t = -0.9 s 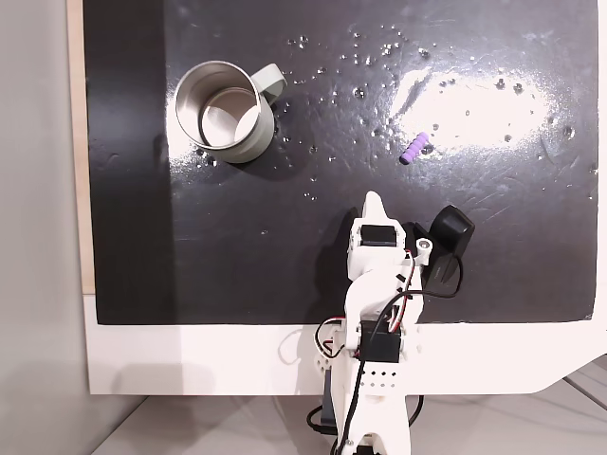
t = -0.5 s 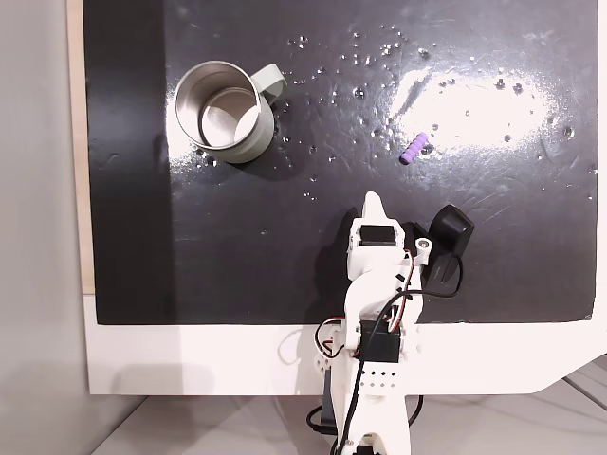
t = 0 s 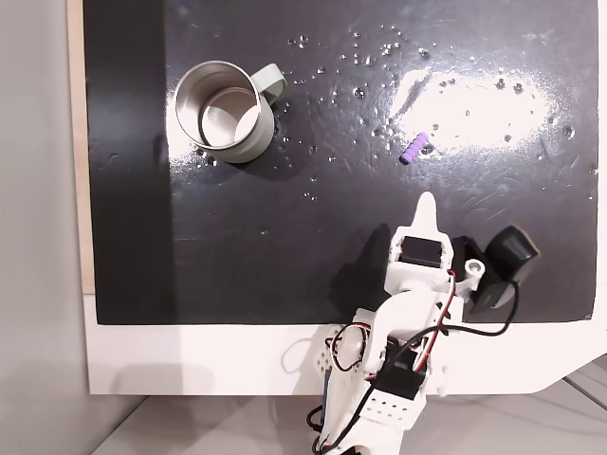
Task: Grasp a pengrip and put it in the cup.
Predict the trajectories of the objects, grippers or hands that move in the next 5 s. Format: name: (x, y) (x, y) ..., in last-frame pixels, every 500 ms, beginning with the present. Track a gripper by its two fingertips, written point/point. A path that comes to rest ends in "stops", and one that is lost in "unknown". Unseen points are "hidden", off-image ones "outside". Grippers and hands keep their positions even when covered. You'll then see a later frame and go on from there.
gripper: (431, 201)/(432, 201) (474, 195)/(475, 195) (488, 149)/(489, 149) (474, 127)/(501, 118) (436, 133)/(464, 116) (420, 159)/(435, 143) (416, 167)/(416, 166) (414, 123)/(415, 123) (320, 114)/(321, 113) (234, 121)/(235, 121) (215, 114)/(227, 107)

